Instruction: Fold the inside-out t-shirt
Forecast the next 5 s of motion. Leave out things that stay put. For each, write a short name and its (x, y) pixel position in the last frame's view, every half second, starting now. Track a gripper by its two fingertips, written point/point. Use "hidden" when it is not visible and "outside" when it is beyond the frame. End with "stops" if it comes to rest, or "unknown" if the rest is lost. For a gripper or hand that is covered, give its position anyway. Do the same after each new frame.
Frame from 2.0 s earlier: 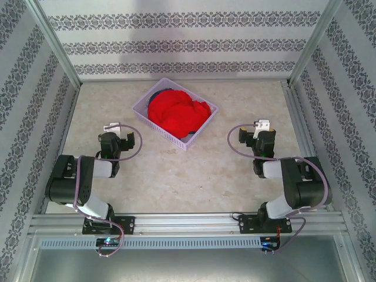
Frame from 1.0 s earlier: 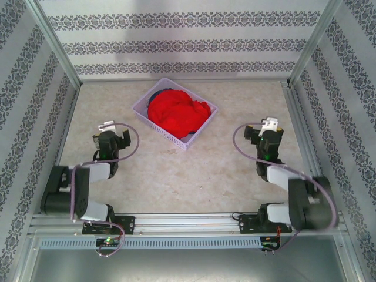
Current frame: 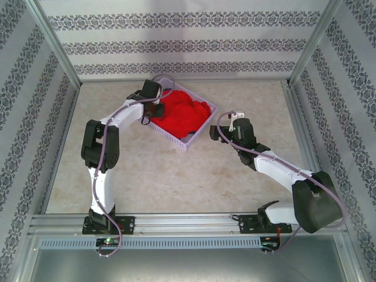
red t-shirt: (177, 113) (163, 94) (215, 120) (229, 137) (232, 149) (233, 155) stops
lilac plastic basket: (175, 113) (175, 113) (175, 113) (175, 113) (175, 113) (159, 105) (139, 110) (130, 113) (128, 112) (119, 113) (119, 113)
navy garment: (171, 112) (171, 112) (171, 112) (171, 112) (171, 112) (156, 104) (135, 108) (126, 110) (125, 110) (118, 111) (118, 110)
robot's left gripper: (157, 112)/(158, 112) (160, 60)/(160, 60) (221, 77)/(222, 77) (226, 108)/(234, 113) (189, 125)/(203, 134) (182, 125)/(186, 127) (152, 118)/(154, 119) (139, 124)/(147, 132) (109, 126)/(124, 129) (89, 118)/(105, 118) (143, 114)/(158, 118)
robot's right gripper: (214, 127)/(233, 126) (218, 120)/(238, 119) (255, 108)/(277, 113) (267, 112)/(292, 118) (240, 122)/(263, 122) (238, 121)/(261, 120) (231, 124)/(253, 122) (220, 121)/(241, 119) (217, 121)/(238, 118) (215, 124)/(235, 121) (214, 124)/(235, 121)

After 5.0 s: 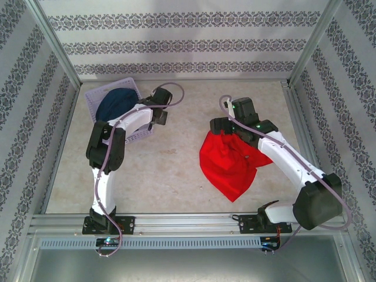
red t-shirt: (233, 155) (233, 155) (233, 155) (233, 155) (215, 133) (192, 106) (188, 114) (188, 130) (188, 136) stops
lilac plastic basket: (119, 113) (91, 111) stops
navy garment: (118, 110) (96, 110) stops
robot's left gripper: (144, 114)/(158, 118) (110, 116)/(119, 118) (112, 105)/(126, 106) (191, 149)/(203, 153) (202, 143)/(203, 143) (142, 81)/(142, 81) (141, 83)/(141, 83) (141, 110)/(145, 110) (139, 154)/(154, 153) (154, 170)/(163, 169) (156, 166)/(156, 166)
robot's right gripper: (214, 124)/(235, 121) (212, 126)/(232, 123) (228, 131)/(246, 132) (243, 151)/(258, 157) (253, 133)/(253, 133) (248, 86)/(248, 86) (266, 67)/(266, 67) (220, 85)/(224, 84) (225, 145)/(239, 145) (223, 158)/(234, 160) (225, 153)/(226, 153)

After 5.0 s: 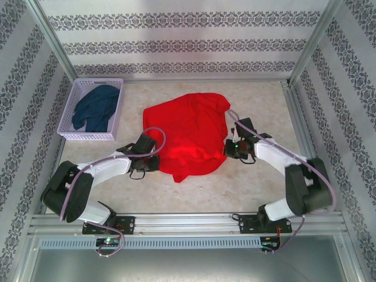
red t-shirt: (187, 135) (192, 129) (189, 133) (189, 133) (188, 133) (186, 132) (189, 130) (195, 101) (202, 123) (182, 66) (186, 113)
robot's left gripper: (156, 165)/(156, 165) (145, 116)/(145, 116) (142, 145)/(142, 145) (142, 148)/(143, 148) (146, 150)/(147, 150) (147, 166)/(158, 165) (152, 152)/(152, 152) (101, 62)/(101, 62) (121, 51)/(122, 51) (89, 16)/(89, 16) (157, 149)/(157, 149)
robot's right gripper: (226, 153)/(226, 153) (236, 113)/(236, 113) (205, 162)/(217, 158) (191, 153)/(197, 151) (202, 125)/(203, 125) (197, 120)/(197, 120) (203, 112)/(204, 112) (288, 51)/(289, 51) (271, 46)/(271, 46) (276, 5)/(277, 5) (252, 128)/(252, 128)

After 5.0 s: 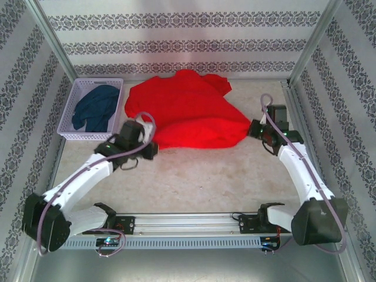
red t-shirt: (186, 113) (187, 124) (186, 125) (186, 125) (187, 126) (185, 125) (183, 124) stops
robot's left gripper: (157, 147)/(157, 147) (156, 159)/(169, 164) (191, 149)/(204, 161) (208, 163)/(209, 164) (203, 146)/(203, 146) (195, 127)/(195, 127) (193, 123)/(193, 123) (193, 122)/(193, 122) (195, 120)/(195, 120) (188, 109)/(188, 109) (189, 111)/(189, 111)
robot's right gripper: (252, 127)/(253, 127) (242, 138)/(243, 138) (240, 133)/(240, 133) (240, 133)/(240, 133) (234, 141)/(244, 143) (194, 161)/(200, 159) (190, 153)/(195, 150) (189, 137)/(194, 135) (191, 128)/(197, 126) (194, 130)/(203, 127) (189, 133)/(197, 129)

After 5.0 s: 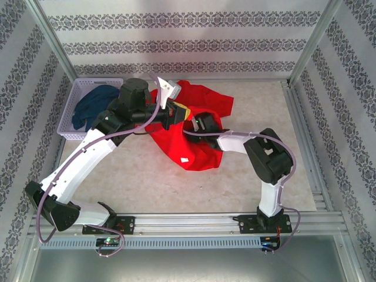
red t-shirt: (184, 122) (183, 120) (181, 119) (176, 118) (174, 119) (174, 124) (172, 131) (180, 145) (185, 151) (184, 149) (182, 145)
robot's left gripper: (189, 111)/(189, 111) (190, 102)/(190, 102) (189, 92)/(189, 92) (188, 90)/(188, 91) (181, 86)/(181, 87) (144, 83)/(144, 83) (149, 108)/(149, 108) (134, 137)/(142, 133) (169, 141)/(183, 145) (159, 117)/(159, 117) (143, 139)/(154, 138)
robot's right gripper: (189, 133)/(197, 129) (181, 134)/(193, 127) (177, 133)/(191, 125) (174, 132)/(187, 124) (178, 131)/(180, 130) (190, 135)/(191, 135) (176, 118)/(176, 118) (197, 104)/(197, 103) (204, 137)/(204, 137) (214, 108)/(214, 108) (219, 138)/(219, 137)

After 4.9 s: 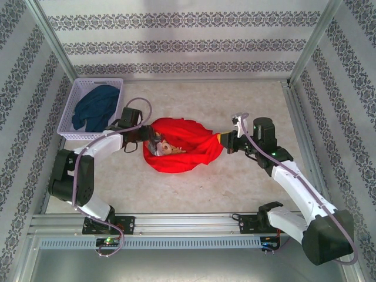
red t-shirt: (182, 145) (183, 143) (185, 141) (190, 129) (172, 141) (167, 145) (171, 143) (179, 138) (179, 146) (180, 149) (182, 149)
robot's left gripper: (142, 135)/(151, 133) (160, 145)/(171, 146) (172, 137)/(172, 137) (147, 109)/(147, 109) (155, 114)/(155, 114) (157, 116)/(158, 116) (155, 117)/(155, 117) (149, 109)/(149, 109) (163, 156)/(166, 156) (177, 158)/(187, 168) (204, 148)/(204, 148)
robot's right gripper: (218, 136)/(219, 135) (217, 138)/(218, 138) (217, 131)/(217, 131) (246, 120)/(247, 121) (219, 144)/(227, 143) (177, 140)/(183, 133) (177, 130)/(178, 129) (212, 101)/(213, 101) (206, 139)/(207, 138) (207, 148)/(207, 148) (210, 129)/(211, 128)

